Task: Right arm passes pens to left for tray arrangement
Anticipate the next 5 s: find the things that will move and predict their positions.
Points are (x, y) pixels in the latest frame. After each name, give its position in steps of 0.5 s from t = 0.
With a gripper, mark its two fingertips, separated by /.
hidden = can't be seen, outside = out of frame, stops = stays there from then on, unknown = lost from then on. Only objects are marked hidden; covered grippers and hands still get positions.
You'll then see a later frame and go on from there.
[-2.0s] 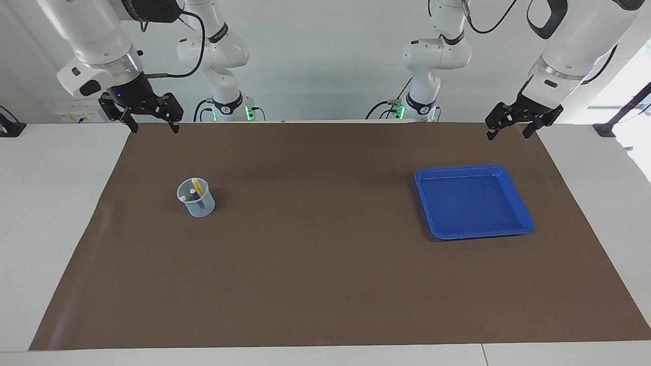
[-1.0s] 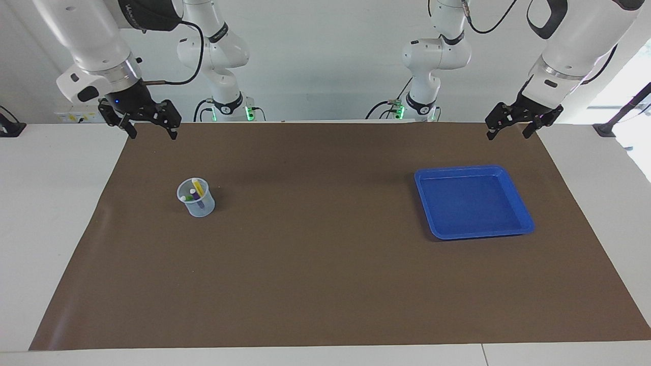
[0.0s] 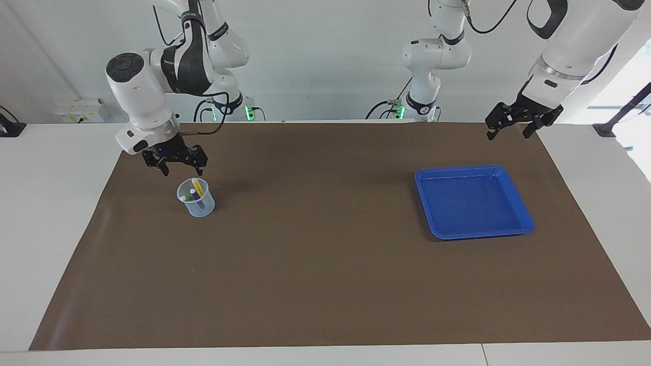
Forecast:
yellow pen: (201, 195) (201, 195) (201, 195) (201, 195) (201, 194) (191, 181) (190, 161) (245, 153) (331, 135) (366, 124) (403, 115)
robot's left gripper: (492, 137)/(525, 135) (492, 137)/(525, 135) (492, 137)/(525, 135) (492, 137)/(525, 135) (491, 137)/(524, 135) (491, 137)/(524, 135) (489, 135)/(521, 132) (471, 140)/(490, 133) (468, 136)/(470, 126) (464, 138)/(455, 121) (440, 136)/(427, 115)
robot's right gripper: (168, 174)/(199, 174) (175, 182)/(204, 180) (179, 183)/(203, 181) (187, 185)/(205, 183) (192, 185)/(198, 184) (178, 164)/(184, 164) (188, 147)/(193, 147) (255, 138)/(259, 139) (318, 116)/(321, 117) (355, 107)/(357, 109) (386, 103)/(388, 106)

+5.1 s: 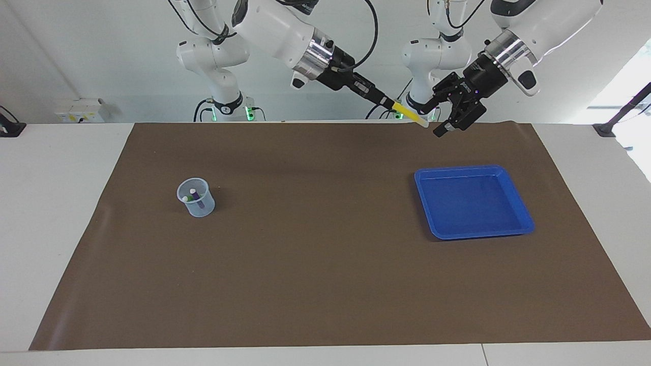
yellow pen: (409, 114) (413, 112) (413, 112) (413, 113) (412, 115) (412, 115) (412, 114) (412, 114) (422, 122) (440, 138) (448, 156)
robot's left gripper: (437, 134)/(425, 113) (422, 119)/(414, 98) (424, 122)/(415, 101) (421, 122)/(412, 103) (420, 122)/(412, 107) (416, 124)/(409, 111) (415, 122)/(413, 118) (415, 122)/(413, 119) (422, 125)/(419, 122) (446, 152)/(446, 150) (458, 180)/(461, 178)
robot's right gripper: (390, 103)/(392, 105) (395, 102)/(398, 104) (395, 103)/(397, 105) (394, 104)/(397, 105) (393, 105)/(396, 107) (393, 105)/(396, 107) (394, 105)/(397, 107) (389, 108)/(395, 112) (351, 125)/(369, 135) (285, 145)/(310, 154) (264, 151)/(291, 158)

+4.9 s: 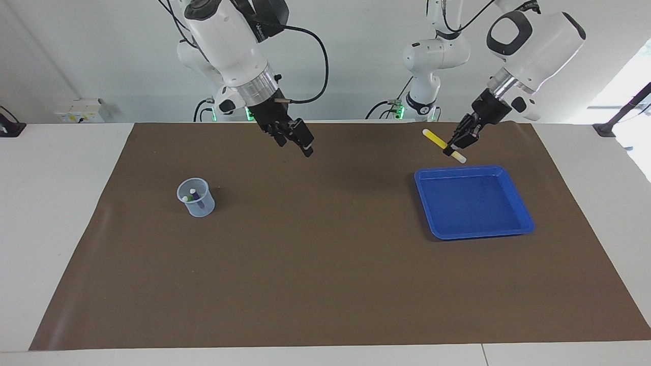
yellow pen: (445, 145) (460, 189) (454, 202) (453, 203) stops
purple pen: (198, 200) (198, 200) (198, 200) (198, 200) (198, 200) (198, 200) (201, 196) (210, 183) (218, 170) (249, 159) (320, 151)
robot's left gripper: (457, 173)/(459, 170) (460, 197)/(464, 196) (452, 209)/(457, 208) (451, 210)/(456, 210) (446, 209)/(461, 208) (446, 209)/(462, 208) (451, 203)/(470, 202) (459, 184)/(485, 181) (458, 162)/(474, 152) (453, 149)/(458, 135) (448, 141)/(441, 123)
robot's right gripper: (270, 149)/(297, 157) (225, 160)/(254, 166) (175, 171)/(208, 178) (174, 187)/(203, 193) (179, 188)/(205, 193) (184, 193)/(203, 196) (192, 194)/(198, 194) (183, 178)/(188, 179) (191, 151)/(197, 152) (250, 148)/(253, 149) (311, 135)/(314, 137)

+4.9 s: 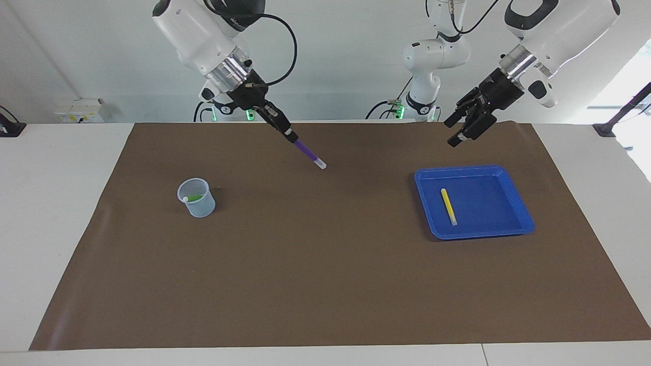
purple pen: (308, 153) (355, 145) (389, 127) (401, 121) (402, 121) (402, 121) (402, 120) (402, 120) (420, 127) (451, 140) (475, 169)
robot's left gripper: (452, 143)/(447, 126) (423, 131)/(413, 113) (409, 130)/(395, 110) (405, 130)/(392, 112) (401, 128)/(393, 115) (402, 126)/(394, 115) (400, 123)/(397, 119) (400, 124)/(397, 120) (417, 129)/(414, 126) (460, 147)/(459, 144) (479, 169)/(483, 167)
robot's right gripper: (298, 138)/(300, 139) (344, 130)/(346, 132) (375, 115)/(378, 117) (383, 107)/(386, 109) (384, 107)/(386, 109) (384, 107)/(386, 109) (384, 107)/(387, 109) (371, 115)/(381, 119) (302, 143)/(324, 152) (236, 164)/(264, 170) (190, 179)/(219, 183)

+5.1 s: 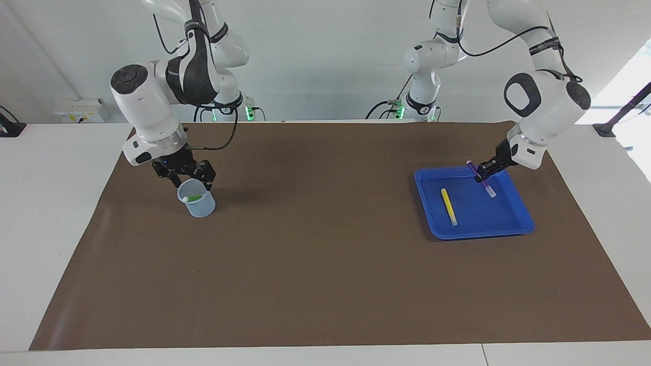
purple pen: (481, 179) (477, 194) (475, 197) stops
green pen: (194, 199) (194, 199) (194, 199) (195, 199) (196, 197) (193, 192) (185, 166) (228, 165) (317, 163) (364, 146) (389, 130)
robot's left gripper: (479, 179)/(483, 177) (475, 196)/(480, 195) (471, 200)/(476, 199) (469, 200)/(478, 199) (465, 200)/(486, 196) (466, 199)/(489, 196) (479, 186)/(504, 182) (472, 166)/(490, 155) (450, 148)/(452, 128) (430, 139)/(417, 117) (426, 130)/(408, 109)
robot's right gripper: (181, 185)/(210, 188) (179, 196)/(204, 197) (172, 199)/(196, 199) (174, 201)/(196, 201) (183, 203)/(188, 203) (176, 192)/(182, 192) (166, 169)/(172, 169) (225, 171)/(229, 172) (295, 169)/(297, 171) (339, 153)/(342, 155) (367, 135)/(370, 137)

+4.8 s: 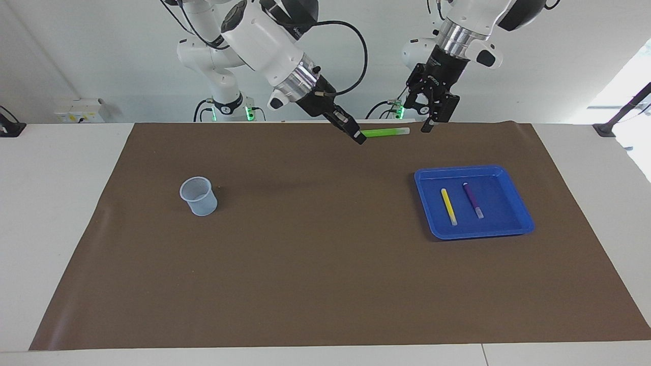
green pen: (384, 132) (396, 126) (399, 124) (403, 121) (403, 120) (403, 120) (413, 126) (433, 135) (467, 149) (498, 173) (495, 186)
robot's left gripper: (425, 131)/(408, 109) (420, 127)/(400, 109) (413, 125)/(393, 107) (407, 125)/(392, 111) (404, 123)/(401, 120) (404, 124)/(401, 121) (407, 126)/(403, 123) (449, 142)/(446, 139) (489, 160)/(488, 156) (499, 174)/(502, 172) (496, 193)/(499, 191)
robot's right gripper: (360, 139)/(363, 141) (370, 133)/(373, 135) (375, 130)/(378, 132) (378, 129)/(381, 130) (378, 129)/(381, 131) (376, 129)/(383, 132) (357, 131)/(376, 139) (293, 162)/(317, 172) (212, 184)/(241, 191) (145, 176)/(177, 182) (126, 155)/(160, 163)

